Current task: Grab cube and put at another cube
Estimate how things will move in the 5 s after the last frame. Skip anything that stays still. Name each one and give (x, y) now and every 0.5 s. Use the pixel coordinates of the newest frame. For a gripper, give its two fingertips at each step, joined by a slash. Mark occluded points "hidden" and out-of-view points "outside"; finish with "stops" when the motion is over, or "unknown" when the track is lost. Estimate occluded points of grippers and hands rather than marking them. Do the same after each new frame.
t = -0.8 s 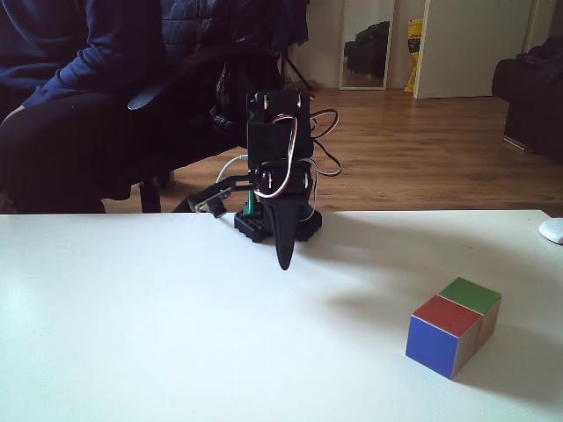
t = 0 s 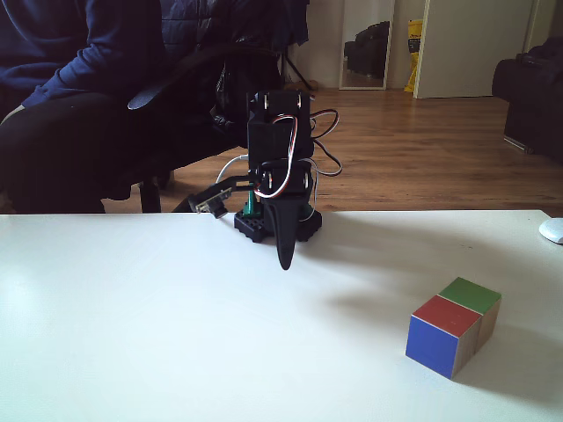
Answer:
green-topped wooden cube: (467, 312) (467, 312) (467, 312) (467, 312) (467, 312) (467, 312) (467, 312) (468, 313) (472, 298) (478, 272) (475, 253)
gripper: (285, 269)/(285, 269) (289, 266)/(289, 266) (365, 213)/(374, 211) (401, 229)/(458, 236) (424, 259)/(482, 283) (432, 286)/(490, 316) (452, 301)/(508, 331) (448, 300)/(503, 332) (442, 307)/(482, 331) (445, 296)/(483, 318) (457, 245)/(497, 260)

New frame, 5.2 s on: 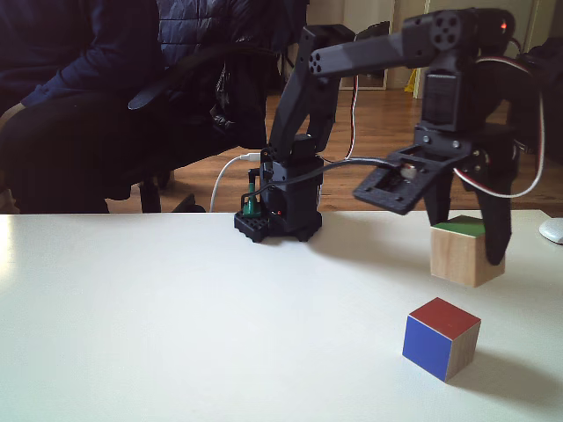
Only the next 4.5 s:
green-topped wooden cube: (468, 250) (453, 256) (441, 274) (446, 287) (451, 294) stops
gripper: (446, 249)/(485, 264) (430, 256)/(467, 274) (420, 270)/(455, 291) (425, 282)/(461, 304) (431, 286)/(473, 311) (430, 270)/(482, 301) (406, 158)/(448, 150) (316, 185)/(317, 184) (280, 269)/(280, 269) (280, 270)/(280, 270)

